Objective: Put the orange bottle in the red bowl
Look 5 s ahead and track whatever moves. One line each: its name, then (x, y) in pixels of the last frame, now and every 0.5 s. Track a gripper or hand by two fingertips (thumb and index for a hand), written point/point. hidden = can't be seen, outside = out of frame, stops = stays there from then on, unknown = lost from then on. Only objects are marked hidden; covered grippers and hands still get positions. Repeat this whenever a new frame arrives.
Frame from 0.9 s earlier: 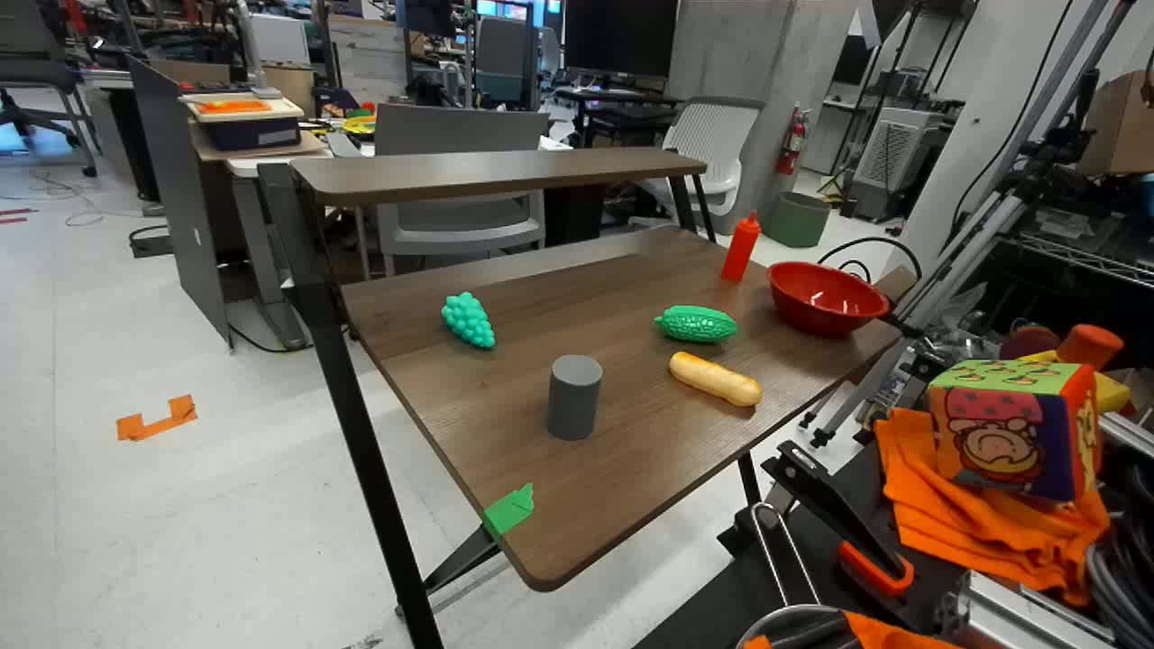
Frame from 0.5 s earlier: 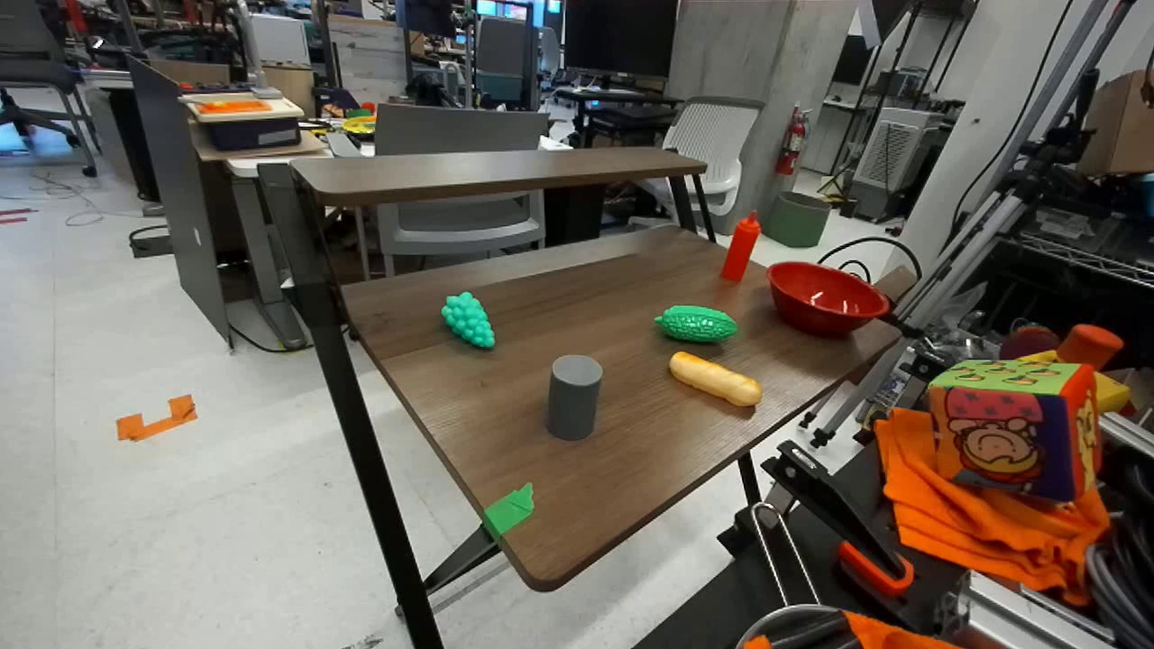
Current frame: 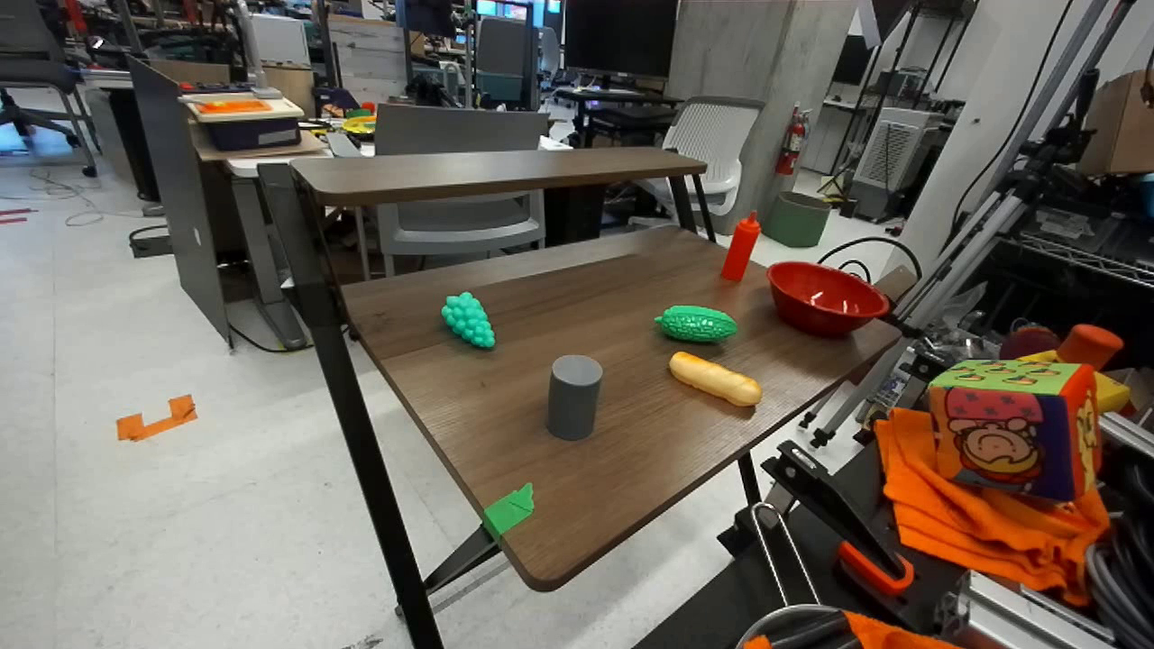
orange squeeze bottle: (741, 249) (741, 249) (741, 249) (741, 249) (741, 249) (741, 249) (760, 235) (790, 214) (819, 193) (859, 236) (841, 266)
human hand: outside outside (1123, 247)/(1105, 263) (1115, 305)/(1097, 314) (1118, 330)/(1109, 343) (1118, 349)/(1112, 361) outside outside outside outside outside
gripper: outside (1098, 67)/(1106, 25) (896, 72)/(858, 51) (807, 135)/(766, 129) (778, 187)/(739, 191) (771, 216)/(734, 224) (756, 240)/(738, 245) (759, 216)/(744, 220) (837, 185)/(828, 187) (880, 227)/(871, 229) (858, 257)/(845, 260)

